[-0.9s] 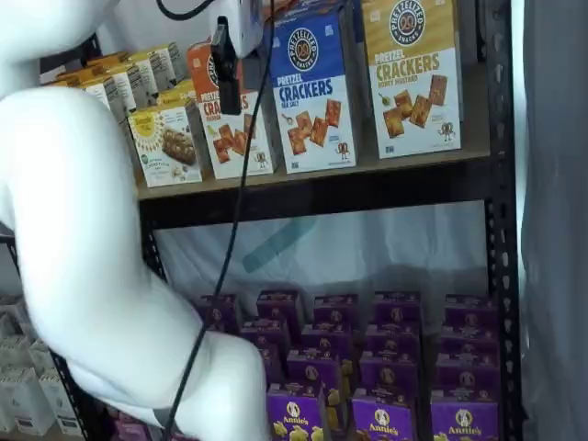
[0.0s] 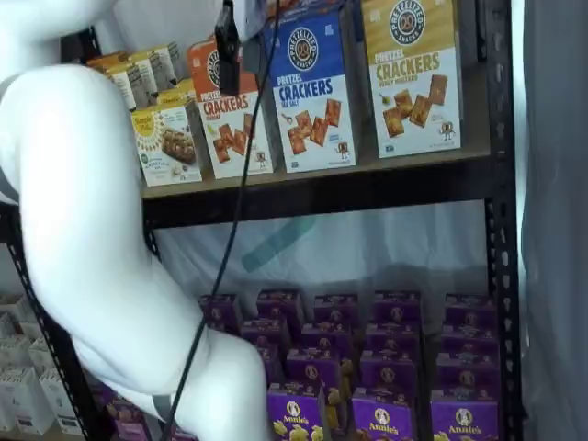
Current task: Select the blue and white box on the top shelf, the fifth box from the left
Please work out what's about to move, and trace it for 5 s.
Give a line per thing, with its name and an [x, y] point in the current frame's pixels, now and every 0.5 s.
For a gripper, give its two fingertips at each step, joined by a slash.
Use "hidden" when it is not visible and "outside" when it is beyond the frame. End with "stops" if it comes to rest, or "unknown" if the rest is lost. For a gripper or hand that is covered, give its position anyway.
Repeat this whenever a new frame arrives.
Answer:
black-fingered gripper: [230, 95]/[251, 72] [223, 71]/[246, 44] [227, 51]/[252, 17] [247, 44]/[265, 14] [261, 42]/[275, 16] [268, 45]/[281, 20] [273, 49]/[286, 25] [278, 52]/[290, 29] [281, 55]/[292, 33] [285, 58]/[295, 38] [288, 63]/[297, 44]

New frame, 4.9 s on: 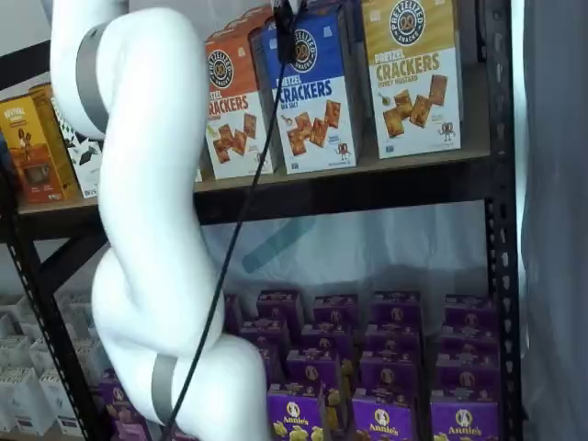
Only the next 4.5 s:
blue and white cracker box: [313, 94] [313, 94] [313, 95] [313, 96] [313, 96] [312, 96] [303, 93] [295, 102] [292, 125] [295, 145]
black-fingered gripper: [288, 62]/[297, 43] [288, 64]/[297, 45] [289, 65]/[298, 48] [289, 66]/[298, 49] [289, 66]/[298, 50] [288, 65]/[296, 49] [280, 62]/[289, 45] [269, 68]/[279, 51] [265, 91]/[276, 74] [266, 112]/[278, 94]

